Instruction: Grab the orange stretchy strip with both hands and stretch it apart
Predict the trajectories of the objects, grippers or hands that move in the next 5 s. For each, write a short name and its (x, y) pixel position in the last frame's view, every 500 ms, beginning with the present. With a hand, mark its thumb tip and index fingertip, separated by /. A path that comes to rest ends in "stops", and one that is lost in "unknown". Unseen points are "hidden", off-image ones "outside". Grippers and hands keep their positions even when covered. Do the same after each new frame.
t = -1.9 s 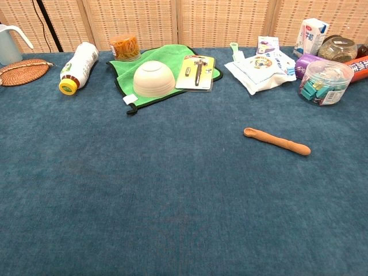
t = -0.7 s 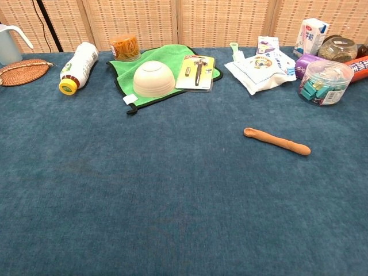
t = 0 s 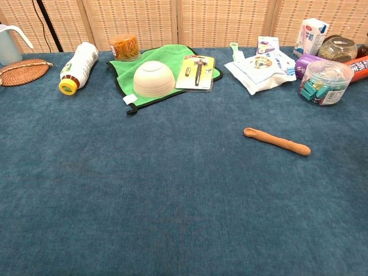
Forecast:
orange stretchy strip: (277, 141) (277, 141) (277, 141) (277, 141) (277, 141) (278, 140) (281, 139) (283, 139) (282, 142) (274, 143) (269, 142)
right robot hand: outside (325, 117)/(313, 102) (306, 131)/(295, 116) (295, 146)/(285, 132) (293, 151)/(284, 137) (293, 153)/(285, 138) (301, 152)/(293, 138) (309, 151)/(301, 138) (310, 151)/(303, 140) (303, 149)/(299, 140) (296, 146)/(293, 140)

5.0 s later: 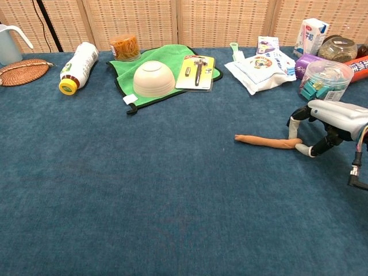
orange stretchy strip: (269, 142) (266, 142) (264, 137) (257, 128) (240, 117) (228, 109) (220, 103) stops
left robot hand: outside outside outside (29, 101)/(41, 61) (100, 110)/(119, 69) (143, 119)/(160, 79) (176, 123)/(189, 86) (192, 119)/(198, 92) (193, 118)/(200, 93) (196, 116)/(201, 95) (198, 119)/(203, 93)
right robot hand: (296, 146)/(293, 140) (294, 146)/(290, 140) (294, 140)/(289, 135) (290, 131)/(284, 126) (277, 119)/(269, 114) (266, 111)/(258, 106) (259, 106)/(252, 100) (258, 106)/(251, 100) (262, 105)/(254, 99) stops

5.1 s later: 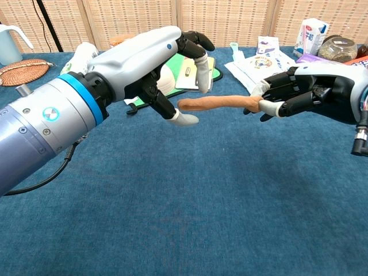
orange stretchy strip: (221, 102) (221, 101) (225, 97) (226, 95) (229, 91) (230, 89) (227, 86) (224, 80) (213, 67) (199, 59) (186, 55)
left robot hand: (198, 120)/(204, 93) (200, 120)/(204, 94) (202, 112)/(204, 93) (202, 107)/(202, 92) (201, 100)/(200, 89) (200, 94)/(198, 86) (196, 89)/(191, 80) (177, 75)/(172, 68) (137, 51)/(132, 42) (96, 29)/(89, 21) (60, 17)/(52, 8)
right robot hand: (259, 104)/(252, 98) (260, 102)/(254, 96) (264, 99)/(256, 93) (266, 97)/(258, 91) (272, 91)/(264, 86) (275, 90)/(267, 85) (275, 89)/(268, 85) (285, 88)/(278, 84) (305, 88)/(297, 83) (322, 88)/(313, 84) (333, 90)/(325, 85)

